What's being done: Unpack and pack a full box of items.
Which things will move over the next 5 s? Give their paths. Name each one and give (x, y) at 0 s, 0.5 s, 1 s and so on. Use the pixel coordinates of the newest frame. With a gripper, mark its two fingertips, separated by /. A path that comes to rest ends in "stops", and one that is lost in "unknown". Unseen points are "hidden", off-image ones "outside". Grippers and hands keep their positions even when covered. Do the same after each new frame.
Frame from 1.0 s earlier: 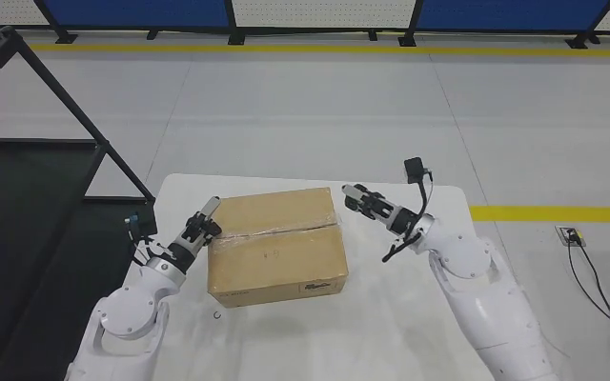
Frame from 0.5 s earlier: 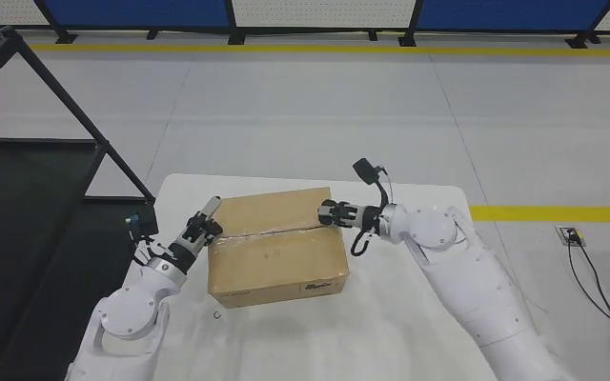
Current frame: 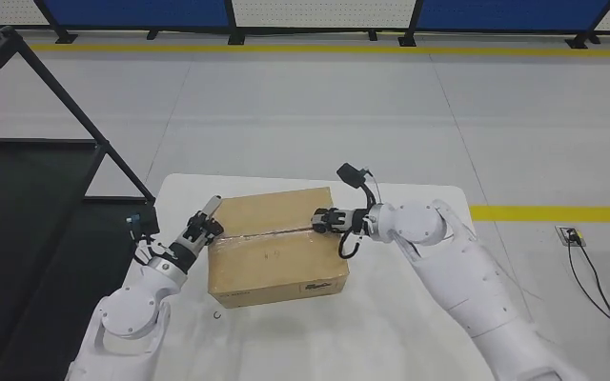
robot's left gripper: (214, 224)/(218, 196) (181, 217)/(169, 188) (132, 236)/(102, 213) (102, 260)/(59, 244) (87, 278)/(38, 265) (84, 285)/(34, 274) (101, 279)/(58, 266) (119, 273)/(83, 258) (135, 266)/(106, 249) (147, 261)/(122, 243) (154, 260)/(131, 241)
robot's right gripper: (311, 218)/(311, 218) (294, 219)/(294, 219) (274, 225)/(275, 225) (249, 229)/(249, 229) (218, 241)/(219, 241) (207, 241)/(208, 241) (219, 237)/(220, 237) (245, 234)/(245, 234) (267, 227)/(267, 227) (284, 224)/(284, 225) (295, 220)/(296, 220)

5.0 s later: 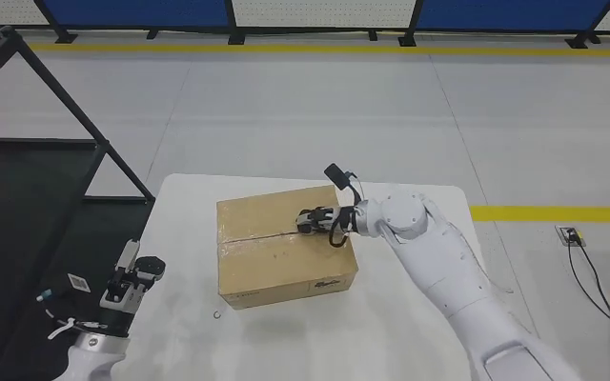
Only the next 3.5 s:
taped cardboard box: (284, 248) (284, 248) (284, 248) (278, 249) (272, 251) stops
robot's left gripper: (154, 260)/(131, 241) (155, 261)/(132, 242) (154, 262)/(132, 243) (156, 260)/(134, 241) (157, 260)/(136, 240) (157, 258)/(136, 238) (142, 248)/(116, 226) unknown
robot's right gripper: (295, 220)/(296, 220) (326, 219)/(327, 219) (338, 214)/(338, 214) (346, 215)/(346, 215) (337, 224)/(337, 224) (342, 211)/(342, 211) (359, 184)/(365, 205) unknown

